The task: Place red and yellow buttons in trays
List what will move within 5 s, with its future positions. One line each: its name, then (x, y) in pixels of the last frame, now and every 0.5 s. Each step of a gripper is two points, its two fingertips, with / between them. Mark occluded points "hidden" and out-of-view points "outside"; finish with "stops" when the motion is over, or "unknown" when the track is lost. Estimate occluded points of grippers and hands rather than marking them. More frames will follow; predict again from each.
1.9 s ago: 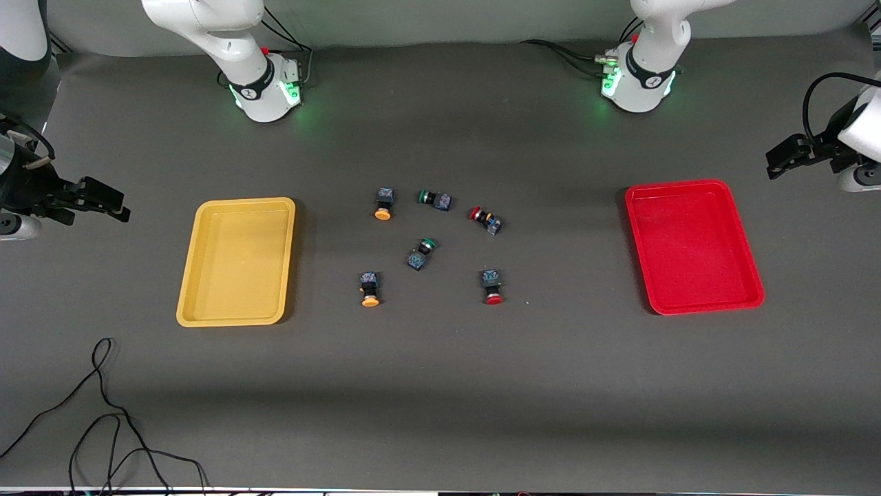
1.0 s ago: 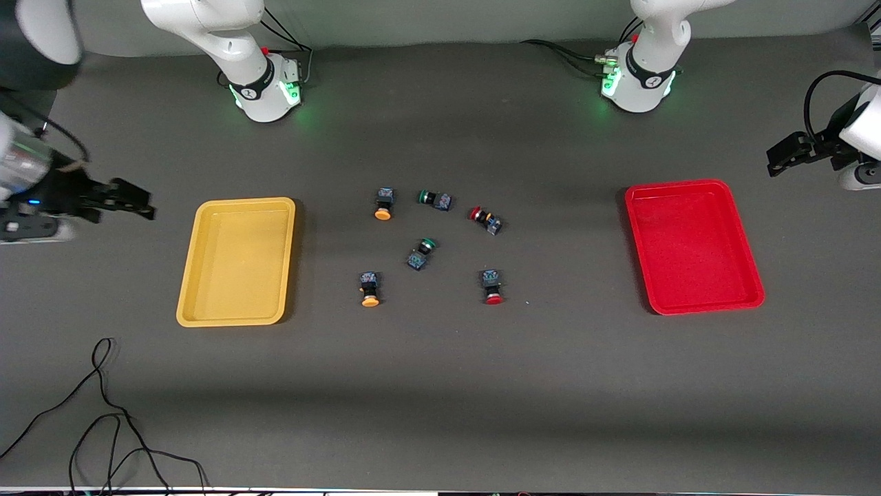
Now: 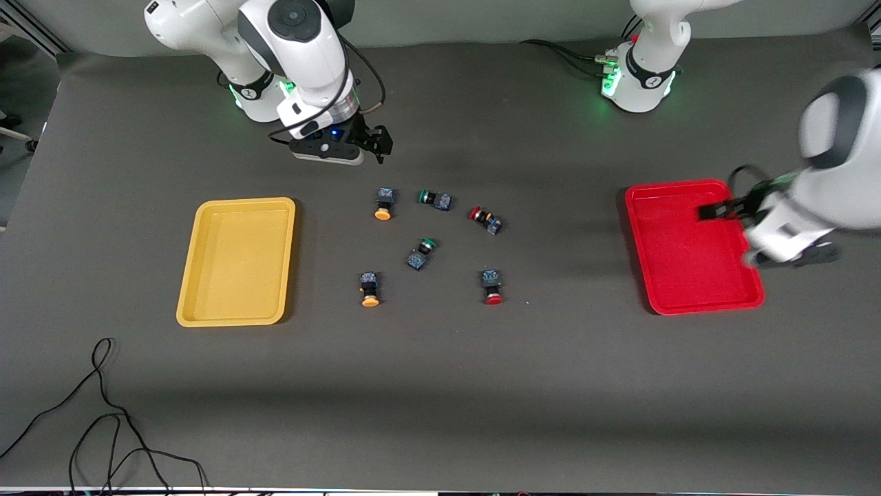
yellow push button: (384, 204) (384, 204) (384, 204) (384, 204) hidden (244, 237) (214, 249) (198, 265) (209, 269) stops
red push button: (485, 219) (485, 219) (485, 219) (485, 219) (485, 219) (504, 219) (577, 210) (644, 205) (657, 211) (655, 214) hidden
robot's left gripper: (699, 215)/(746, 209) (564, 246)/(599, 226) (521, 249)/(544, 219) (492, 242)/(510, 213) (482, 236)/(496, 215) (494, 230)/(502, 220) (573, 221)/(585, 214) (655, 220)/(668, 218) (654, 214)/(670, 211) (648, 233)/(688, 226) (544, 287)/(583, 271)
robot's right gripper: (339, 156)/(380, 161) (354, 193)/(389, 196) (363, 211)/(396, 214) (373, 216)/(389, 218) (371, 212)/(387, 213) (290, 238)/(308, 237) (183, 261)/(200, 257) (203, 276)/(218, 271) (194, 289)/(225, 277) (214, 281)/(253, 270) (322, 263)/(361, 260)

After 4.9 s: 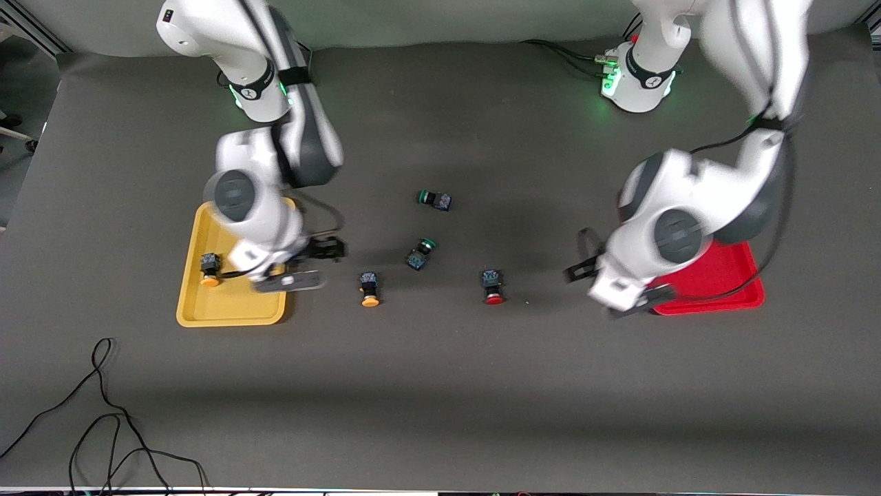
yellow push button: (369, 289) (369, 289) (369, 289) (367, 288) (352, 278) (295, 269) (250, 265) (255, 267) (260, 269) stops
red push button: (491, 287) hidden hidden hidden hidden (627, 265) (687, 245) stops
robot's left gripper: (577, 274)/(616, 260) (509, 294)/(545, 281) (483, 289)/(518, 279) (482, 290)/(502, 286) (534, 297)/(550, 294) (661, 261)/(680, 261) (682, 246)/(699, 248) (689, 248)/(728, 251) (734, 217)/(784, 215) (733, 192)/(786, 188) (759, 181)/(816, 176)
robot's right gripper: (296, 263)/(336, 258) (345, 276)/(380, 276) (357, 277)/(385, 278) (365, 280)/(379, 281) (350, 263)/(366, 263) (275, 252)/(291, 250) (248, 255)/(263, 252) (249, 261)/(272, 257) (211, 263)/(249, 254) (169, 255)/(214, 245) (149, 246)/(199, 241)

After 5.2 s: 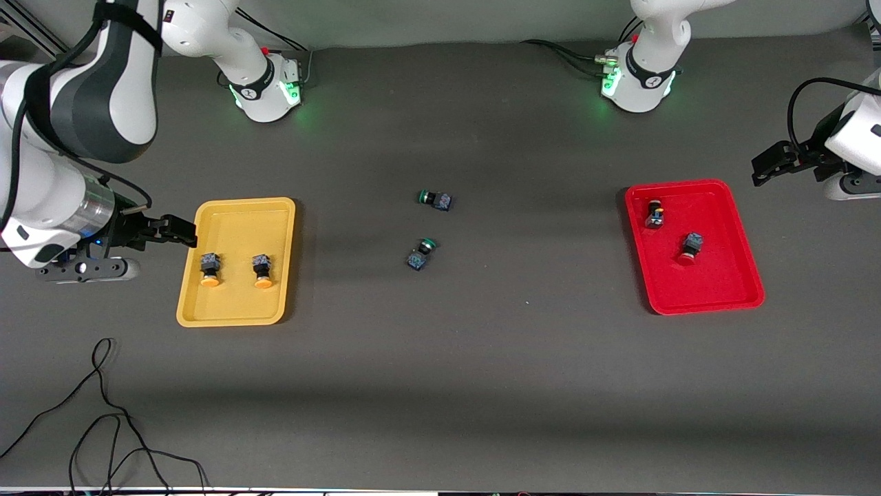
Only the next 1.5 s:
robot's right gripper: (145, 245)/(193, 242) (121, 236)/(169, 233) (84, 221)/(132, 219) (73, 217)/(121, 217)

